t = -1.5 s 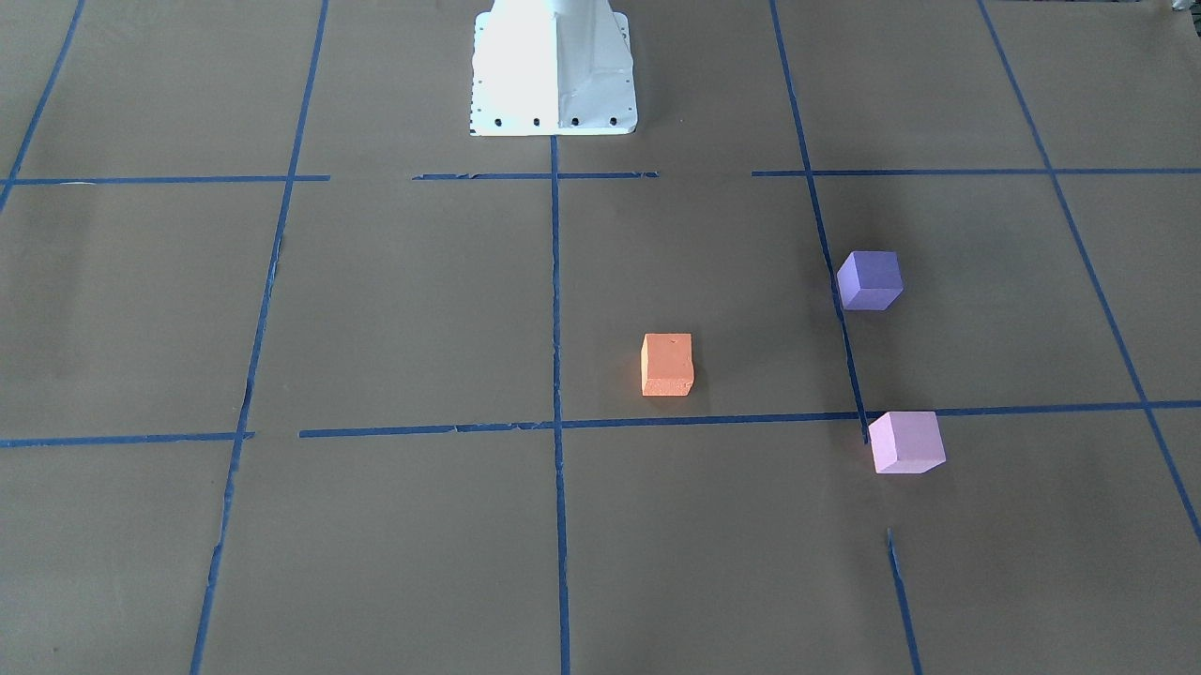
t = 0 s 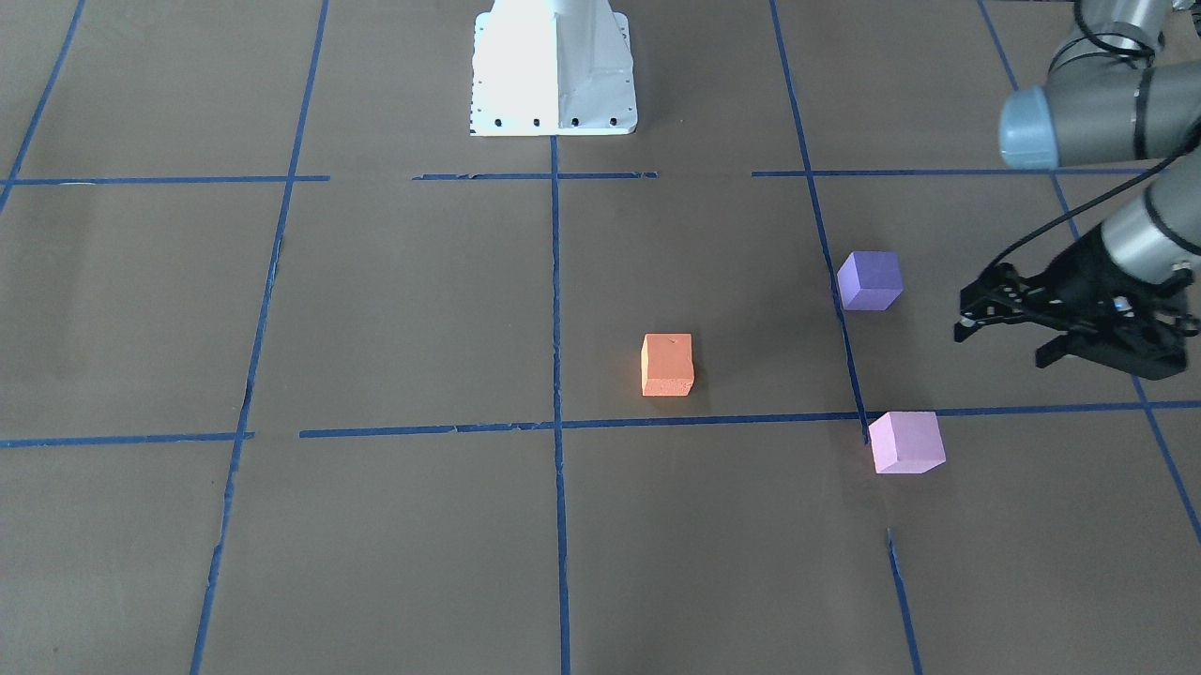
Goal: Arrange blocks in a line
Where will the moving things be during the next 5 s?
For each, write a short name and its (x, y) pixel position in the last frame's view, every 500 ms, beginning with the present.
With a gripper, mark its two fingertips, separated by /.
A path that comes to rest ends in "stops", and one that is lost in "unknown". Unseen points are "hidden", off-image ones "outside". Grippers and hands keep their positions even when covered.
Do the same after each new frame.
orange block: (666, 364) (666, 364) (666, 364) (673, 363) (686, 362) (700, 361) (760, 359) (861, 357) (895, 355) stops
robot's left gripper: (1032, 361)/(956, 335) (823, 362)/(753, 344) (735, 370)/(667, 361) (705, 373)/(638, 370) (698, 369)/(634, 369) (687, 367)/(645, 365) (811, 368)/(772, 366) (910, 367)/(871, 365) (902, 360)/(865, 358) (917, 357)/(855, 354) (970, 360)/(901, 356)

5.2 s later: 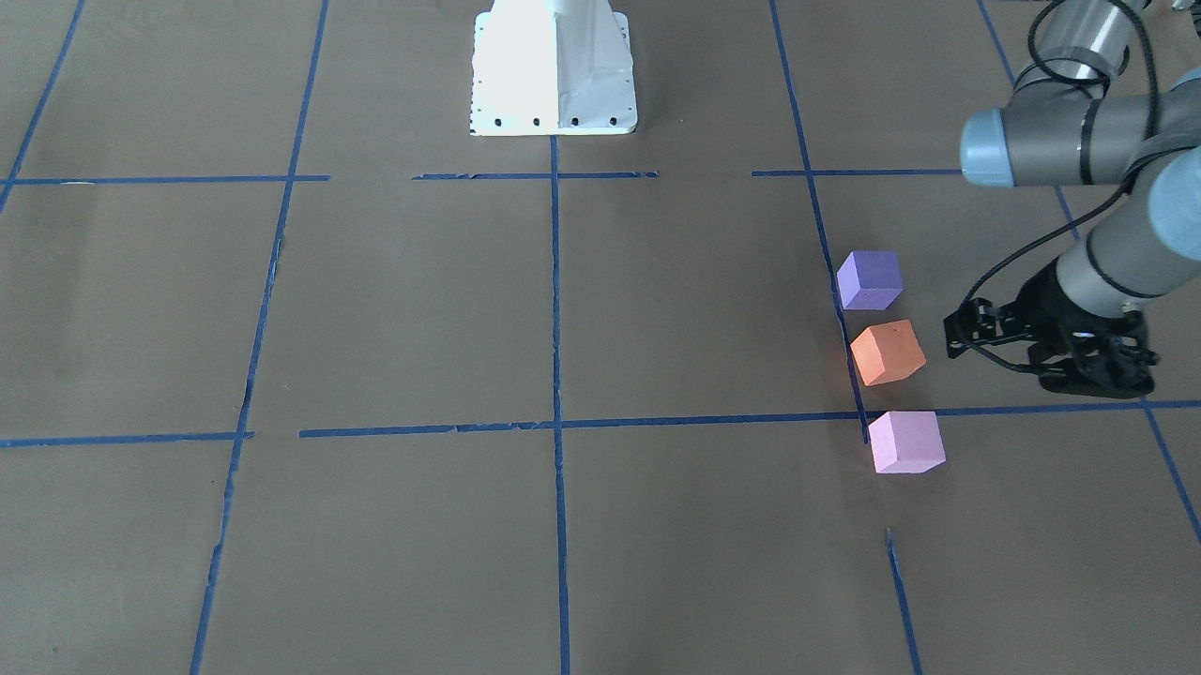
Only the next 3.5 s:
robot's left gripper: (1030, 360)/(955, 351) outside/(1196, 307) outside stops

